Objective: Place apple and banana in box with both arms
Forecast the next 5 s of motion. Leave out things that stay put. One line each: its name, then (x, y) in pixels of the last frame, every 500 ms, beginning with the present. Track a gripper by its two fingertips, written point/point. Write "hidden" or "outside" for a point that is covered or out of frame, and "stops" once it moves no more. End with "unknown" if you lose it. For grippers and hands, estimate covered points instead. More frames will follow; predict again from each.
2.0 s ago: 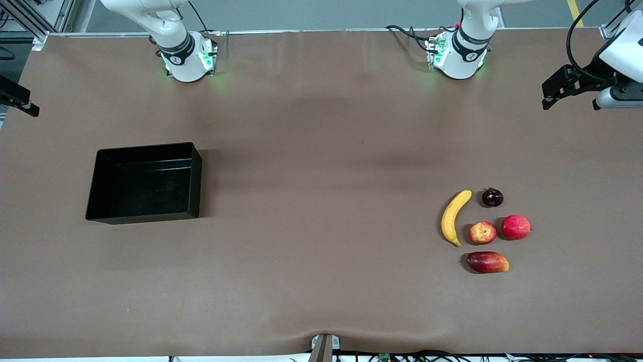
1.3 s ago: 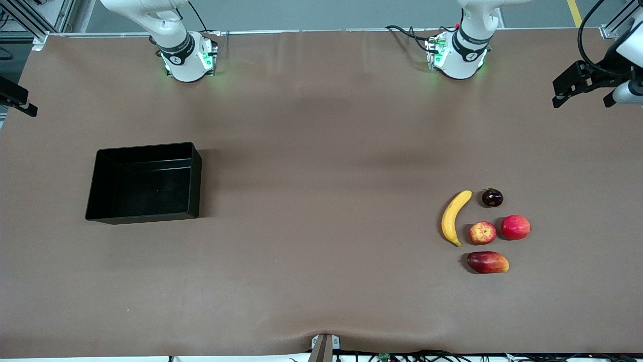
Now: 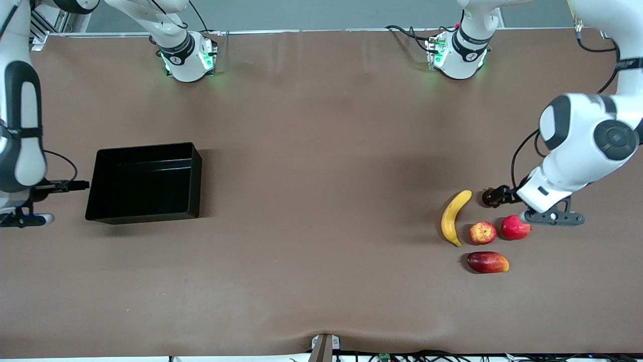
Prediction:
black box: (145, 183) (145, 183) (148, 184) (205, 178) (263, 172) (315, 167) (344, 169) stops
red-yellow apple: (482, 233) (482, 233) (482, 233) (482, 233) (482, 233) (482, 233) (484, 233) (489, 223) (459, 197) hidden hidden
robot's left gripper: (495, 206)/(527, 208) (485, 220)/(515, 222) (482, 228)/(510, 229) (479, 234)/(506, 235) (472, 238)/(498, 238) (472, 237)/(498, 236) (472, 233)/(493, 232) (477, 224)/(497, 223) (444, 194)/(466, 192) (380, 167)/(401, 162) (354, 164)/(374, 159)
robot's right gripper: (58, 186)/(86, 185) (87, 187)/(101, 185) (97, 186)/(98, 186) (121, 188)/(122, 188) (201, 184)/(203, 184) (266, 171)/(268, 170) (296, 167)/(298, 167) (281, 167)/(298, 167) (179, 183)/(208, 185) (81, 172)/(115, 172) outside/(35, 132)

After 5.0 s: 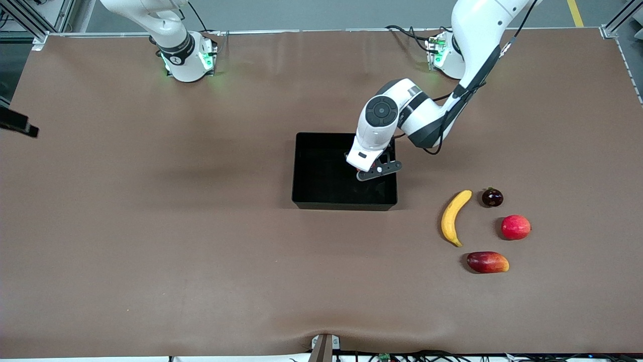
yellow banana: (453, 217) (453, 217) (453, 217) (453, 217) (453, 217) (453, 217) (453, 217) (453, 216) (450, 211) (411, 187) (370, 173)
robot's left gripper: (354, 164)/(374, 159) (357, 164)/(375, 159) (354, 168)/(377, 160) (362, 176)/(388, 163) (425, 201)/(457, 194) (442, 208)/(471, 212) (438, 208)/(462, 214) (444, 210)/(455, 213) (440, 205)/(451, 209) (400, 175)/(412, 177) (342, 159)/(354, 159)
robot's right gripper: outside/(36, 133) outside/(33, 105) outside/(38, 110) outside/(44, 112) outside/(38, 112) outside/(42, 112) (1, 114)/(45, 112) outside/(44, 113) outside/(41, 113) stops

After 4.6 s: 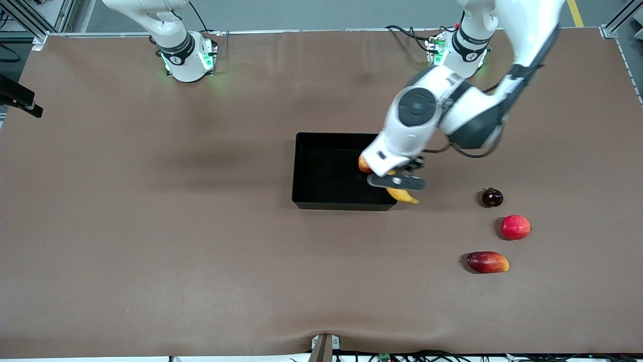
yellow banana: (398, 179) (360, 171) (336, 172) (329, 176) stops
robot's left gripper: (383, 169)/(395, 170) (335, 160)/(347, 160) (319, 173)/(329, 172) (314, 175)/(325, 175) (315, 174)/(325, 174) (314, 174)/(326, 174) (316, 185)/(345, 183) (368, 171)/(404, 165) (449, 160)/(492, 154) (502, 149)/(549, 144) (537, 134)/(582, 129)

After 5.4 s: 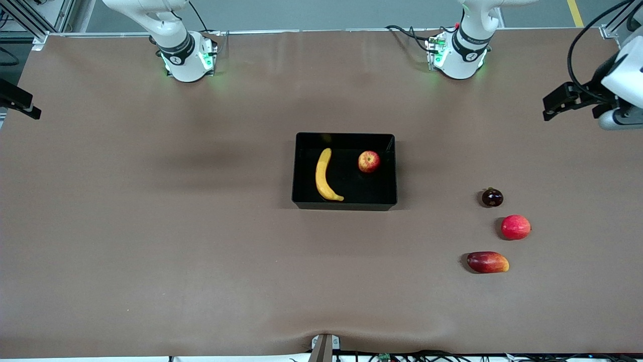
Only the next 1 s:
robot's left gripper: (546, 118)/(591, 116) (532, 116)/(577, 115) (535, 116)/(580, 115)

